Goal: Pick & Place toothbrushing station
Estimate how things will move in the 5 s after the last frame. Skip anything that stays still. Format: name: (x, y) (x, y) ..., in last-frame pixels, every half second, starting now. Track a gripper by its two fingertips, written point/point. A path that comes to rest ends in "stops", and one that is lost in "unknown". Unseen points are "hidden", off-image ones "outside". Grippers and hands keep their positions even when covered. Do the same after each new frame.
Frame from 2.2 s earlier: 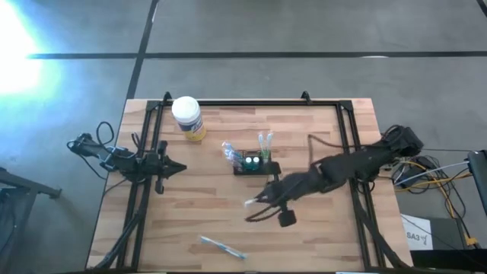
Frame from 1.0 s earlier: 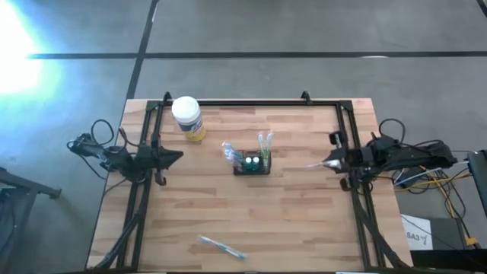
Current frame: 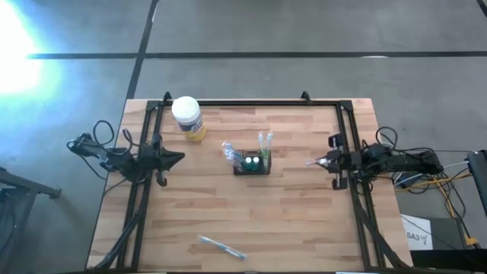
wrapped pink toothbrush: (317, 162) (317, 159) (316, 155) (312, 152) (297, 150) (285, 150) (274, 152) (266, 153) stops
robot's right gripper: (316, 162)/(316, 161) (316, 162)/(316, 161) (316, 155)/(316, 154) (315, 149)/(315, 148) (299, 148)/(299, 147) (279, 149)/(279, 148) (271, 151)/(271, 150) (266, 152)/(267, 151) (262, 155)/(262, 155) (260, 158)/(260, 157) (260, 159)/(261, 156)

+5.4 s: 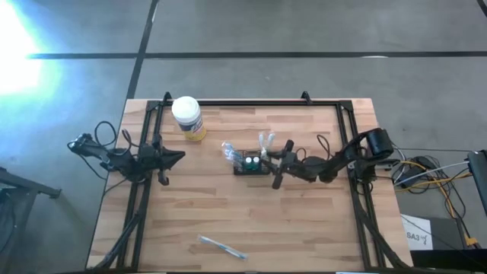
wrapped blue toothbrush: (223, 247) (223, 247) (223, 247) (223, 247) (223, 247) (223, 247) hidden hidden hidden (228, 202) (227, 196)
robot's left gripper: (184, 153)/(184, 154) (184, 153)/(185, 155) (186, 159)/(186, 160) (186, 167)/(186, 168) (186, 165)/(186, 166) (187, 168)/(187, 169) (187, 169)/(187, 170) (187, 170)/(187, 171) stops
robot's right gripper: (260, 159)/(262, 153) (274, 159)/(276, 152) (265, 192)/(265, 186) (233, 225)/(233, 220) (216, 244)/(218, 234) (217, 246)/(220, 236) (220, 242)/(223, 233) (223, 221)/(224, 216) (223, 214)/(223, 214) (226, 200)/(226, 200) (233, 199)/(233, 199)

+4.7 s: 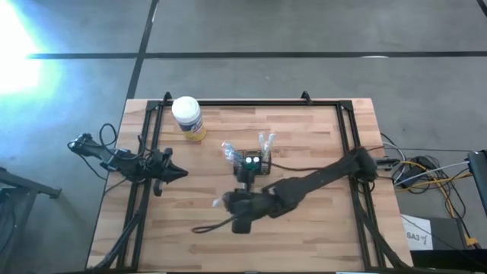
wrapped blue toothbrush: (228, 202) (230, 196) (236, 197) (243, 198) (245, 201) (246, 202) (245, 203) (241, 208) (231, 222) (221, 236) (267, 207)
robot's left gripper: (187, 173)/(187, 174) (187, 176)/(186, 177) (185, 182)/(185, 183) stops
robot's right gripper: (225, 197)/(225, 197) (237, 201)/(237, 201) (242, 200)/(242, 200) (247, 209)/(248, 208) (239, 210)/(246, 200) (242, 205)/(250, 195) (245, 212)/(251, 203) (247, 210)/(247, 209) (236, 215)/(236, 214) (228, 232)/(228, 231) (260, 209)/(260, 208)

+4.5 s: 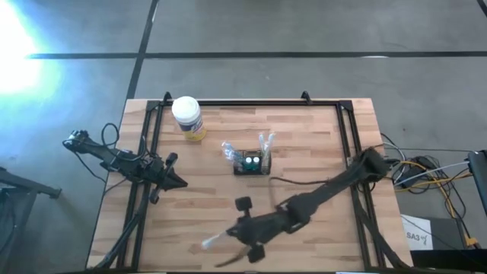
wrapped blue toothbrush: (221, 236) (267, 207) (277, 199) (259, 188) (242, 190) (231, 191) (230, 190) (229, 190) (229, 190) (217, 186) (198, 179)
robot's left gripper: (188, 185)/(187, 186) (188, 183)/(188, 184) (189, 181)/(188, 182) (189, 183)/(188, 184) (199, 183)/(198, 187) (212, 175)/(210, 190) (226, 178)/(224, 194) (231, 179)/(231, 194) (231, 184)/(231, 186) (230, 187)/(230, 188) (209, 177)/(208, 178)
robot's right gripper: (228, 232)/(228, 231) (260, 209)/(260, 208) (273, 199)/(273, 198) (259, 188)/(259, 187) (239, 190)/(239, 190) (232, 193)/(232, 192) (229, 190)/(229, 189) (229, 190)/(229, 190) (229, 189)/(229, 188) (229, 190)/(230, 183) (237, 195)/(236, 185)

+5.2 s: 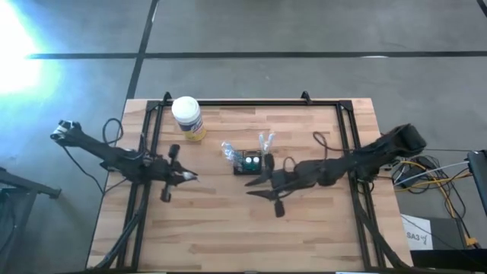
wrapped blue toothbrush: (190, 177) (177, 167) (176, 165) (177, 158) (188, 146) (208, 145) (228, 149) (238, 150) stops
robot's left gripper: (195, 173)/(195, 174) (179, 164)/(179, 165) (176, 160)/(176, 161) (176, 153)/(176, 154) (189, 142)/(189, 143) (210, 142)/(210, 142) (229, 142)/(229, 143) (239, 142)/(240, 143) (241, 147)/(241, 148) (242, 148)/(242, 150) (240, 145)/(242, 156)
robot's right gripper: (245, 193)/(244, 186) (282, 178)/(282, 178) (315, 166)/(315, 166) (320, 164)/(320, 164) (312, 165)/(312, 165) stops

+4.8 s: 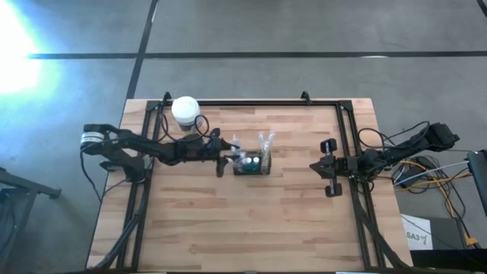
robot's left gripper: (240, 146)/(242, 154) (235, 140)/(237, 153) (212, 137)/(213, 151) (186, 147)/(186, 148) (176, 128)/(176, 128) (180, 141)/(180, 141) (178, 145)/(178, 145) (187, 157)/(187, 157) (191, 162)/(191, 162) stops
robot's right gripper: (310, 166)/(310, 165) (310, 166)/(310, 166) (310, 166)/(310, 166) (309, 166)/(309, 166) (308, 151)/(308, 151) stops

